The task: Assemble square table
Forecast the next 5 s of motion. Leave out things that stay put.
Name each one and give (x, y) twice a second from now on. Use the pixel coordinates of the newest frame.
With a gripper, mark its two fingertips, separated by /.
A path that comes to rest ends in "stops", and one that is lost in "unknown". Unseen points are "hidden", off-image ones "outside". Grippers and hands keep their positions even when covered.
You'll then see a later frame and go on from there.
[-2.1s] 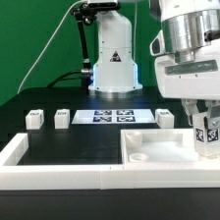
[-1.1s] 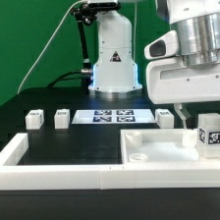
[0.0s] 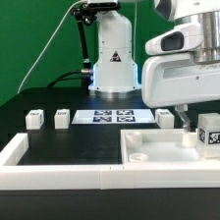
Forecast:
gripper: (195, 131)/outside (203, 130)/outside (200, 130)/(218, 129) (197, 128)/(214, 129) (203, 127)/(213, 130) (204, 127)/(213, 130) (196, 126)/outside (189, 129)/outside (189, 129)/outside (200, 128)/(218, 126) (200, 128)/(218, 127)

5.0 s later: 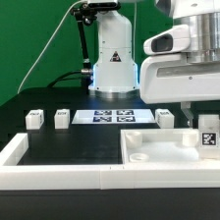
gripper: (200, 128)/(218, 127) (201, 127)/(218, 128) (206, 126)/(217, 129) (210, 125)/(215, 130) (203, 125)/outside (196, 125)/outside (191, 128)/outside (189, 132)/outside (199, 132)/(218, 130) (199, 131)/(218, 131) (200, 130)/(217, 132)

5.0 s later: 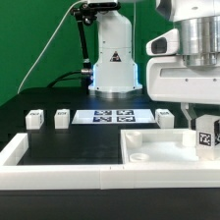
white table leg with tags: (209, 139) (210, 139) (211, 139) (211, 139) (211, 139) (211, 139) (211, 139) (210, 139) (208, 139) (205, 139) (198, 139)
white square tabletop: (167, 151) (167, 151) (167, 151) (167, 151) (167, 151) (167, 151) (167, 151) (167, 151) (167, 150) (165, 150) (162, 149)
gripper: (200, 130)/(217, 132) (204, 129)/(215, 133) (207, 128)/(212, 133) (207, 126)/(216, 136) (197, 126)/outside (191, 127)/outside (190, 128)/outside (188, 132)/outside (199, 131)/(218, 131) (197, 131)/(216, 131) (189, 130)/(208, 132)

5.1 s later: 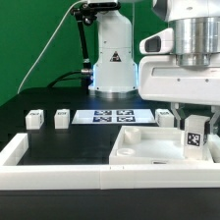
gripper: (188, 130)/(208, 132) (177, 109)/(218, 110) (170, 97)/(213, 96) (170, 98)/(212, 97) (164, 102)/(204, 99) (164, 102)/(203, 99) (165, 107)/(198, 105) (161, 107)/(193, 105) (154, 109)/(183, 107) (153, 109)/(182, 107) (155, 109)/(183, 107)

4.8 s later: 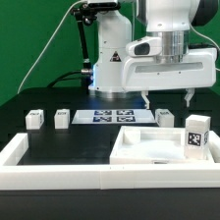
white table leg with tags: (165, 119) (165, 119) (165, 119) (165, 119) (165, 119) (164, 119) (162, 116) (159, 101) (157, 96) (155, 95) (150, 91)
gripper: (153, 109)/(182, 107) (154, 111)/(182, 109) (150, 113)/(177, 112) (150, 113)/(177, 112) (151, 117)/(178, 116) (158, 117)/(170, 117) (157, 117)/(169, 116) (152, 92)/(165, 92) (151, 98)/(165, 97) (147, 91)/(162, 89) (141, 93)/(156, 92)

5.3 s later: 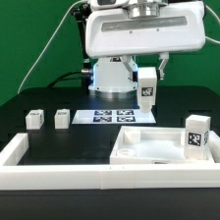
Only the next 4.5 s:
white table leg with tags: (147, 89) (142, 94) (134, 108) (127, 113) (119, 113) (115, 113) (119, 115) (122, 116) (126, 119) (128, 126)
gripper: (135, 81)/(152, 80) (134, 82)/(151, 82) (123, 100)/(141, 101) (119, 103)/(137, 103) (109, 101)/(127, 101) (110, 103)/(128, 103) (115, 105)/(133, 105) (113, 105)/(132, 105) (114, 110)/(132, 110) (119, 115)/(137, 116)

